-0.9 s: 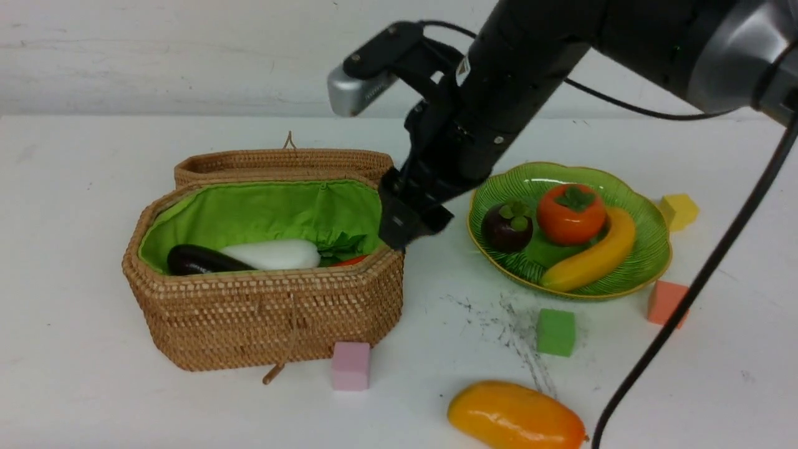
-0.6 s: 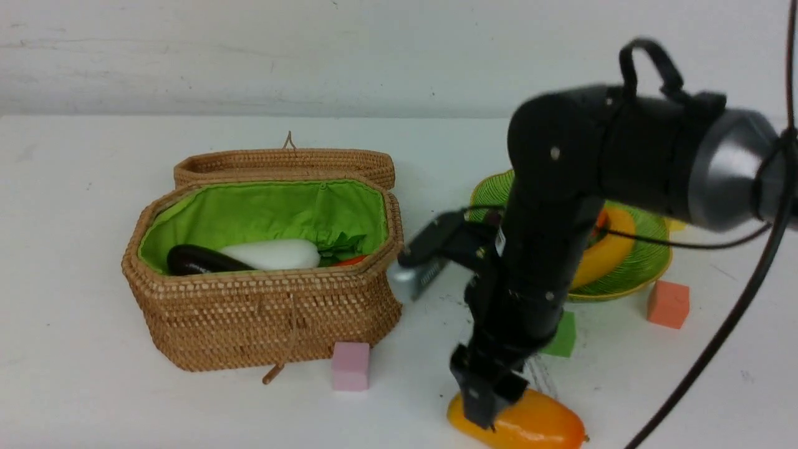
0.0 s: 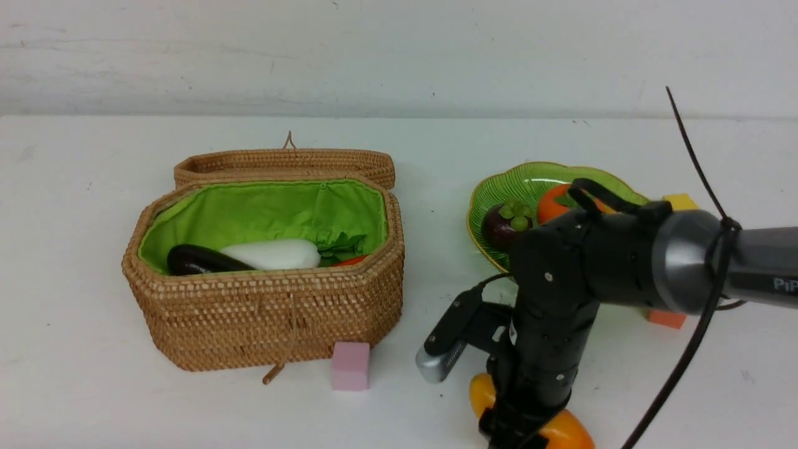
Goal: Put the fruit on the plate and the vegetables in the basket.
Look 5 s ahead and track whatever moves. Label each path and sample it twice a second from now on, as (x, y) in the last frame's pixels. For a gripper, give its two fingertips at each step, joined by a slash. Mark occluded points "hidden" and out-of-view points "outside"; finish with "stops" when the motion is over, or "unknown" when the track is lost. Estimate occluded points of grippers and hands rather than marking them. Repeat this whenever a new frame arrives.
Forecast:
orange mango: (532, 420) (552, 121) (569, 175) (557, 207) (559, 228) (550, 236) (542, 243) stops
robot's right gripper: outside/(524, 415) (506, 135)/(552, 117) (552, 179)/(594, 180) (518, 223)/(552, 209) (534, 210)/(581, 198) (649, 167)/(685, 166) outside outside outside outside outside

